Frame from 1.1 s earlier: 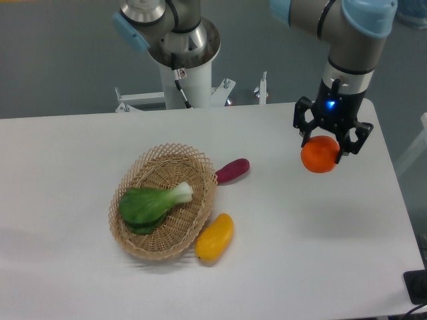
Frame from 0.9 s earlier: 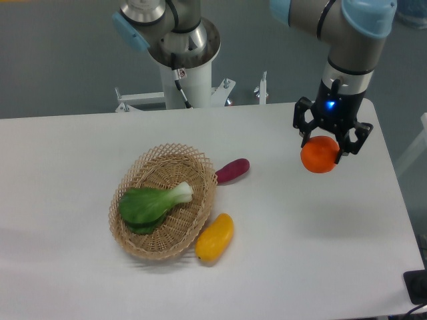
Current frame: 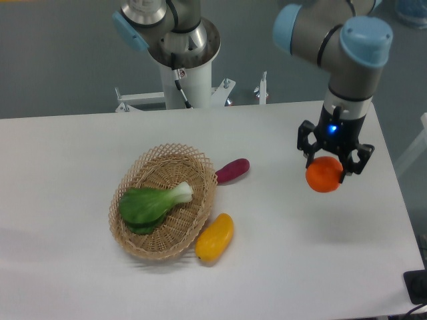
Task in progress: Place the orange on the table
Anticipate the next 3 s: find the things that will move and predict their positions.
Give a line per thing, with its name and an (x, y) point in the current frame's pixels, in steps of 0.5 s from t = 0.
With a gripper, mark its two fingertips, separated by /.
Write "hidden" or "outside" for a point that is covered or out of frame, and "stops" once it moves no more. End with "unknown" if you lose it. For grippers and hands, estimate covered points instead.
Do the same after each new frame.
orange: (324, 174) (313, 198) (292, 209) (279, 208) (274, 207) stops
gripper: (338, 180)/(312, 169) (326, 204)/(302, 192) (306, 214)/(282, 202) (287, 213)/(265, 200) (287, 213)/(264, 199) (291, 214)/(262, 196) (302, 214)/(270, 196)

